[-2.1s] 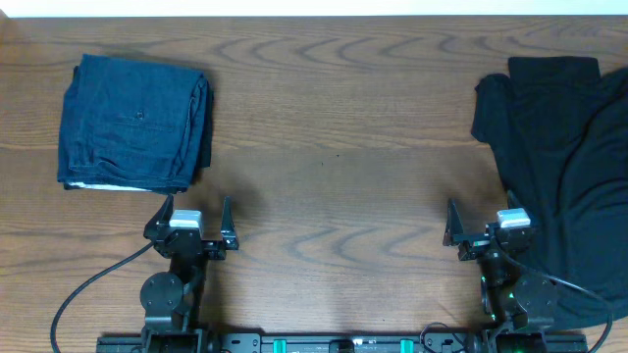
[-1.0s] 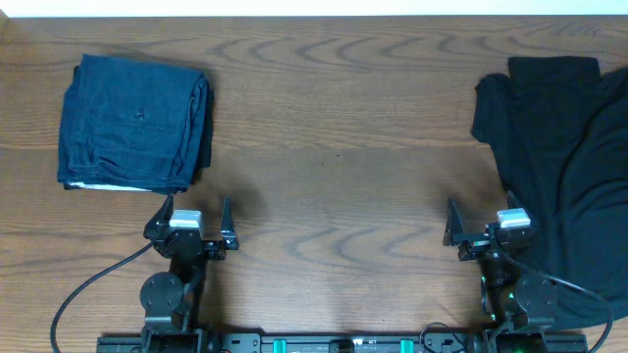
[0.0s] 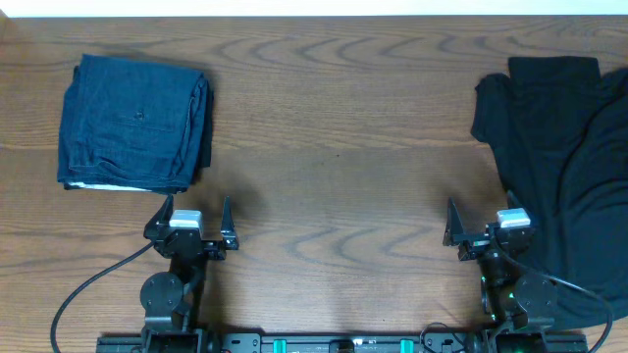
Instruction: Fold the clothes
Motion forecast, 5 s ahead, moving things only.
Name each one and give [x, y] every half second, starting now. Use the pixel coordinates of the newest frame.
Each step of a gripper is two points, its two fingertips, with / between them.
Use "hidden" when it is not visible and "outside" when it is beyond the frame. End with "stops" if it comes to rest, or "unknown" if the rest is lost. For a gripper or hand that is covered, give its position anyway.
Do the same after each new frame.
black t-shirt: [573, 176] [573, 176] [573, 176] [573, 176] [573, 176] [573, 176] [573, 176] [573, 176] [553, 175] [497, 177] [462, 179]
robot's right gripper: [452, 198]/[506, 192] [452, 198]/[506, 192] [453, 198]/[507, 192] [471, 188]/[528, 186] [487, 123]/[551, 125] [504, 93]/[531, 97] [494, 111]/[494, 111] [486, 124]/[486, 124] [433, 125]/[433, 125] [321, 174]/[325, 172] [290, 216]/[301, 208]

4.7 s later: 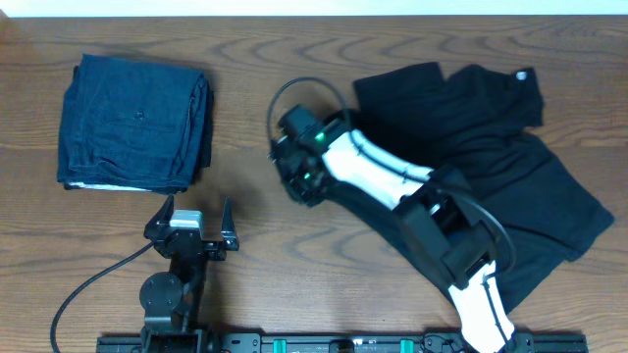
robot's left gripper: [173, 197]/[226, 199] [173, 197]/[226, 199] [173, 197]/[226, 199] [173, 197]/[226, 199] [173, 197]/[226, 199] [193, 192]/[244, 203] [184, 140]/[240, 151] [254, 114]/[299, 125] [276, 137]/[294, 140] [300, 157]/[301, 157] [288, 170]/[289, 170]
robot's right gripper: [295, 198]/[300, 194] [296, 213]/[308, 205] [348, 140]/[363, 135] [468, 110]/[503, 115] [543, 118]/[592, 138] [556, 121]/[604, 143] stops

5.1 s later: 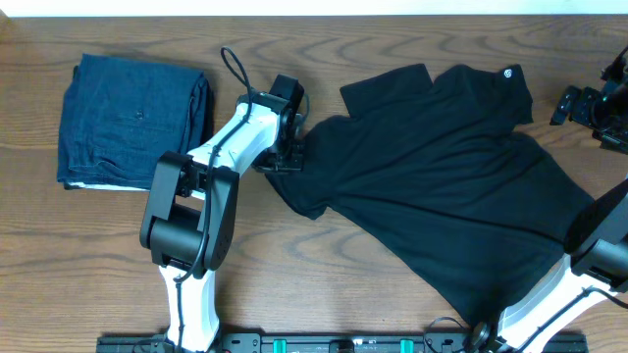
black t-shirt: [457, 179] [455, 180] [444, 183] [438, 184] [438, 184] [438, 184] [429, 183] [420, 182] [410, 182] [404, 181] [404, 181]
robot's left gripper: [283, 171]/[284, 171] [275, 181]/[276, 181] [261, 217]/[262, 217] [269, 173]/[271, 173] [324, 101]/[325, 101] [342, 112]/[343, 113] [317, 120]/[318, 120] [278, 119]/[279, 119] [268, 98]/[271, 98] [216, 65]/[270, 56] [216, 65]/[271, 56]

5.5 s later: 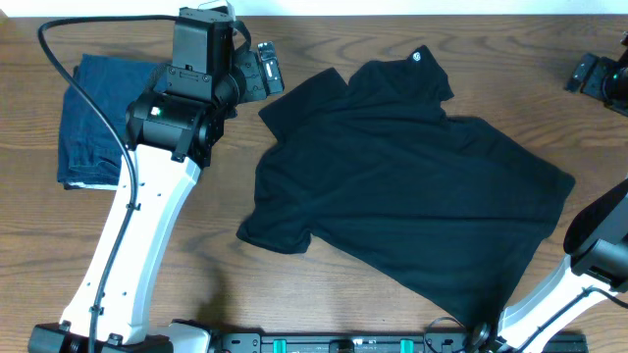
robot's right gripper: [573, 80]/[620, 101] [509, 63]/[512, 64] [450, 32]/[450, 32] [450, 67]/[450, 67] [441, 82]/[441, 82] [447, 67]/[447, 67] [441, 89]/[441, 89] [447, 77]/[447, 77] [459, 60]/[460, 60] [419, 28]/[419, 28] [355, 76]/[355, 76]

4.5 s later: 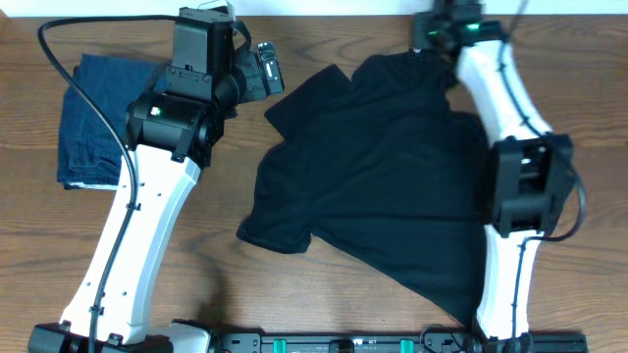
black t-shirt: [405, 178] [405, 178] [395, 177] [389, 176] [389, 176] [389, 176] [389, 176] [392, 170] [404, 162] stops
robot's right gripper: [419, 28]/[419, 28] [355, 76]/[355, 76] [324, 76]/[324, 76] [311, 71]/[319, 68] [483, 66]/[487, 66] [533, 145]/[533, 145] [522, 155]/[522, 155] [533, 133]/[533, 133] [541, 105]/[541, 105] [547, 87]/[561, 92] [566, 110]/[587, 125]

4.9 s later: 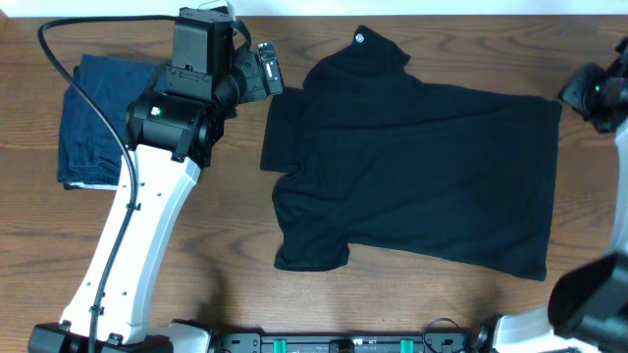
robot's left gripper: [216, 66]/[271, 56] [216, 66]/[271, 56] [216, 66]/[271, 56] [216, 66]/[271, 56] [216, 66]/[271, 56] [216, 66]/[271, 56] [216, 66]/[271, 56] [212, 122]/[265, 114] [231, 215]/[266, 213] [257, 248]/[292, 249] [264, 259]/[292, 259]
robot's right gripper: [569, 89]/[595, 107] [558, 178]/[571, 193] [528, 237]/[540, 255] [534, 255]/[547, 282] [527, 258]/[537, 280] [532, 268]/[532, 268] stops

